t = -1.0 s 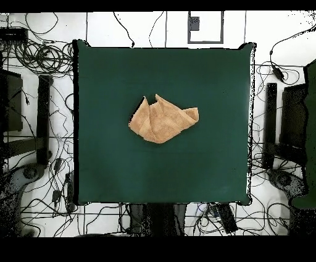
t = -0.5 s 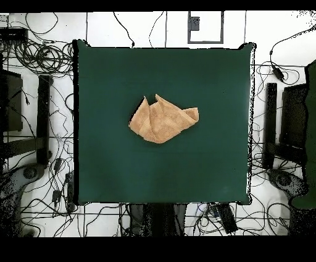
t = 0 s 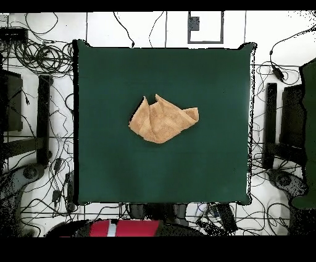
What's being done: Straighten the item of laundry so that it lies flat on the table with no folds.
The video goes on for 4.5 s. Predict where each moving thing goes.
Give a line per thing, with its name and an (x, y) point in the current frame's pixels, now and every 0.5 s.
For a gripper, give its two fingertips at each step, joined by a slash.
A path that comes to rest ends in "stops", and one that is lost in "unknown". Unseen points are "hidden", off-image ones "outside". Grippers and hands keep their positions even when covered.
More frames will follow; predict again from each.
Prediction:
gripper: (122, 244)/(122, 244) (140, 222)/(140, 222) (147, 206)/(147, 206) (153, 202)/(153, 202) (152, 202)/(152, 202) (151, 211)/(151, 211) stops

